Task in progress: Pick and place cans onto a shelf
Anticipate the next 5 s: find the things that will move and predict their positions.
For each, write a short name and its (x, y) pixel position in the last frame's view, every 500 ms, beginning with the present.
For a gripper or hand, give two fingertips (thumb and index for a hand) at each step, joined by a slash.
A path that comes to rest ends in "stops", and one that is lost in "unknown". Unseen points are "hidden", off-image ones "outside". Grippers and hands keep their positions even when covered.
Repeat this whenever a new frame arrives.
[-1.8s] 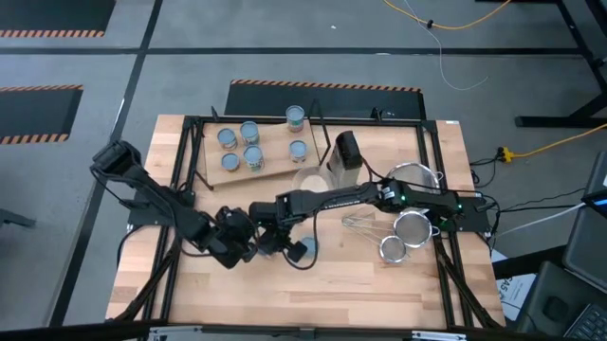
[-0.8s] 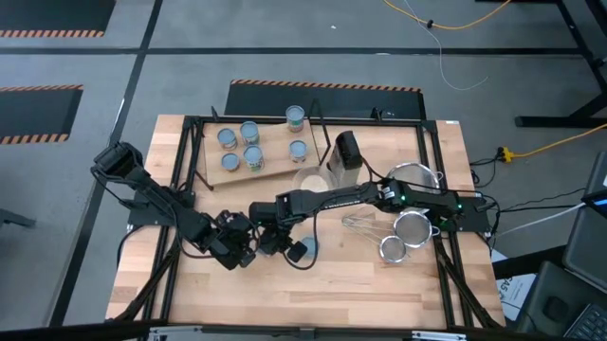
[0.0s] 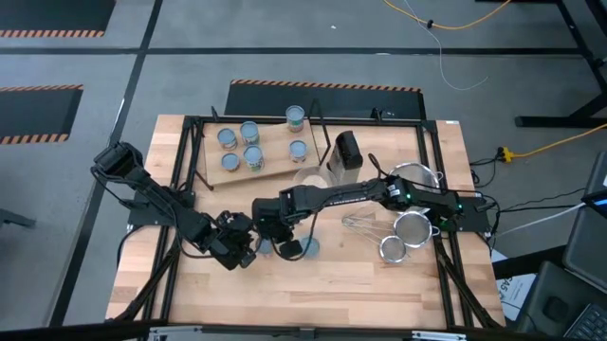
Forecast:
small can with orange label: (266, 248) (266, 248) (266, 248) (267, 249) (269, 248) (274, 240) (279, 226) hidden (280, 156) stops
human hand: outside outside outside outside outside outside outside outside (307, 334)/(299, 339) (305, 331)/(289, 337) (304, 328)/(283, 335)
robot's left gripper: (253, 237)/(254, 239) (253, 237)/(254, 239) (253, 237)/(254, 240) (250, 243)/(251, 246) (247, 252)/(248, 255) (248, 251)/(249, 254) stops
robot's right gripper: (274, 241)/(273, 237) (272, 237)/(273, 233) (270, 238)/(271, 234) (270, 240)/(270, 236) (269, 238)/(269, 237) (271, 231)/(270, 231) (273, 226)/(272, 226) (273, 178)/(272, 177) (274, 153)/(274, 152) stops

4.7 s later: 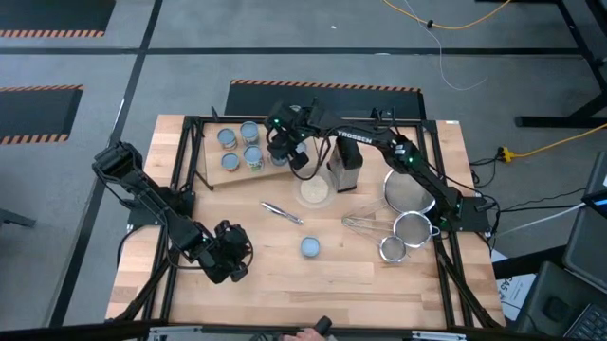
small can with orange label: (279, 158) (279, 158) (277, 158) (275, 158) hidden hidden hidden hidden hidden (276, 152) (278, 140)
robot's right gripper: (274, 151)/(273, 151) (274, 152)/(273, 151) (272, 151)/(271, 149) (271, 150)/(270, 148) (269, 152)/(267, 149) (267, 162)/(266, 155) (266, 163)/(268, 155) (269, 165)/(271, 156) (271, 160)/(272, 155) (274, 151)/(274, 151) (275, 143)/(275, 143)

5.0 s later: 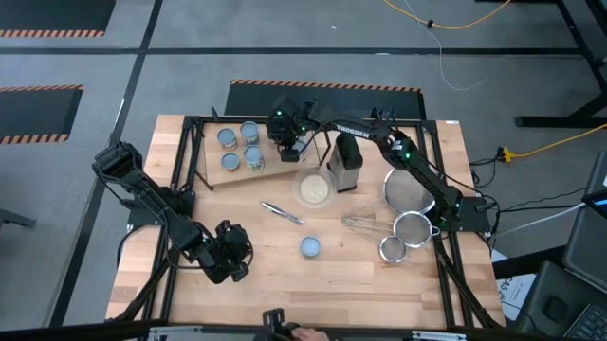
robot's right gripper: (275, 143)/(275, 143) (275, 140)/(275, 140) (275, 140)/(275, 139) (275, 144)/(275, 143) (274, 143)/(274, 142) (274, 144)/(274, 141) (272, 136)/(271, 133) (283, 181)/(283, 177) (292, 236)/(292, 232) (304, 253)/(304, 249) (307, 256)/(307, 252)

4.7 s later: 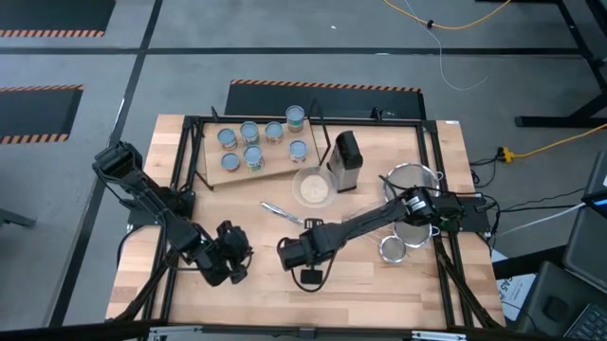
robot's right gripper: (308, 255)/(308, 251) (307, 256)/(307, 252) (307, 258)/(308, 254) (307, 258)/(308, 254) (305, 258)/(306, 254) (308, 260)/(308, 256) (308, 257)/(308, 256) (294, 242)/(294, 241) (283, 188)/(282, 188) (277, 166)/(277, 165) (279, 167)/(279, 166)

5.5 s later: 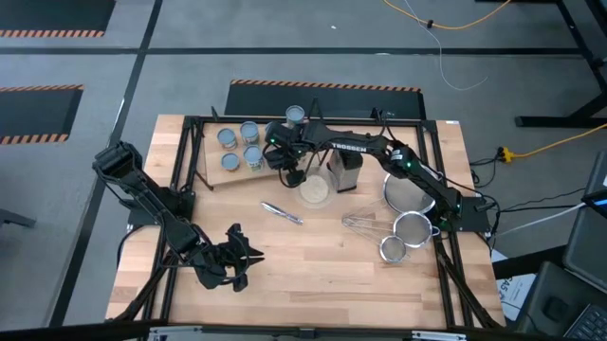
robot's left gripper: (264, 255)/(265, 259) (264, 255)/(265, 259) (264, 255)/(265, 259) (265, 255)/(265, 259) (277, 239)/(278, 243) (280, 198)/(281, 202) (243, 183)/(244, 187) (235, 187)/(236, 191) (232, 178)/(233, 181) (241, 188)/(241, 191) (241, 188)/(241, 191)
robot's right gripper: (280, 166)/(279, 165) (279, 166)/(278, 164) (278, 164)/(277, 162) (278, 161)/(277, 158) (287, 172)/(286, 169) (323, 188)/(322, 184) (347, 206)/(347, 202) (362, 208)/(362, 204) (380, 207)/(379, 203) (393, 209)/(393, 206) (394, 215)/(393, 211)

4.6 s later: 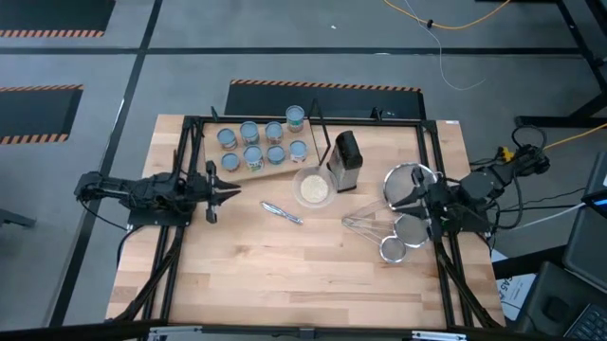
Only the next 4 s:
robot's right gripper: (393, 211)/(392, 207) (396, 214)/(394, 211) (393, 217)/(392, 214) (387, 216)/(387, 212) (383, 196)/(383, 193) stops

